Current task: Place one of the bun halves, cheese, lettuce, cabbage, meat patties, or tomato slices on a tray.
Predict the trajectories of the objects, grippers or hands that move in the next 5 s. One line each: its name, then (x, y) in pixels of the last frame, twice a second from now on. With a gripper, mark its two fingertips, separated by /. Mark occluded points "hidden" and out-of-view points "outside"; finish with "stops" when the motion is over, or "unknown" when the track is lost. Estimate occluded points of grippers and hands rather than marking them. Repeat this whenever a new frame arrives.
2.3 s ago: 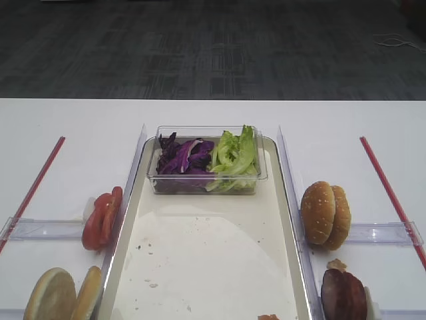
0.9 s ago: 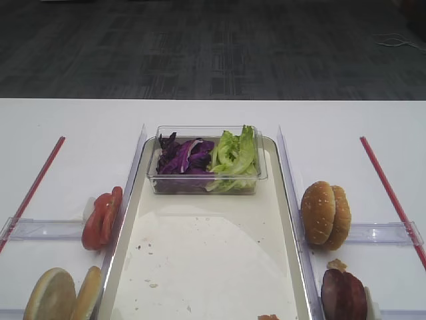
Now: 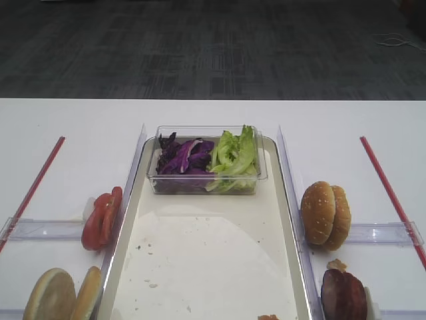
pale flat bun half: (86, 301) (86, 301) (86, 301) (86, 301) (86, 301) (86, 301) (82, 304) (77, 308) (72, 312) (69, 311) (71, 304)
robot's left gripper: outside outside (2, 272)/(48, 277) (39, 285)/(87, 291) (47, 297)/(94, 304) (71, 300)/(114, 308) (75, 310)/(114, 318) (74, 309)/(100, 314) (67, 310)/(81, 313) (65, 309)/(75, 311) (71, 291)/(80, 293)

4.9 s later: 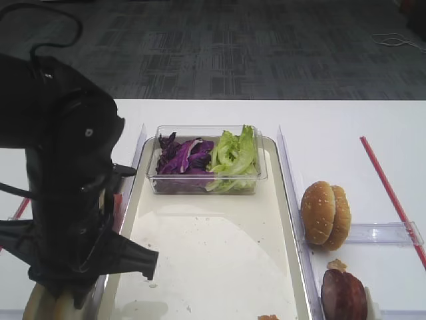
pale flat bun half: (68, 309) (80, 289) (98, 287) (147, 278) (193, 270) (202, 260) (205, 259) (206, 259) (209, 261) (216, 264) (222, 268)
robot's left gripper: (68, 300)/(77, 302) (70, 276)/(80, 278) (90, 278)/(100, 279) (136, 267)/(145, 267) (186, 269)/(193, 268) (197, 257)/(203, 256) (197, 258)/(202, 256) (197, 259)/(202, 257) (192, 259)/(207, 254) (183, 253)/(202, 246) (163, 252)/(183, 247)

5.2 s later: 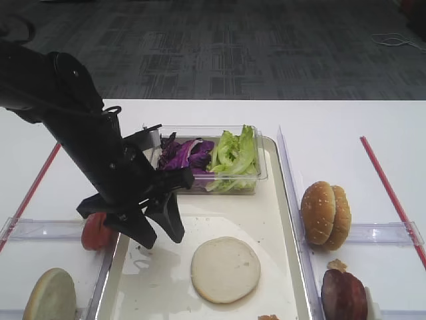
robot's left gripper: (157, 244)/(178, 238) (104, 218)/(128, 217) (74, 199)/(100, 201) (72, 198)/(97, 200) (42, 174)/(68, 175) outside/(16, 156) outside outside outside outside outside

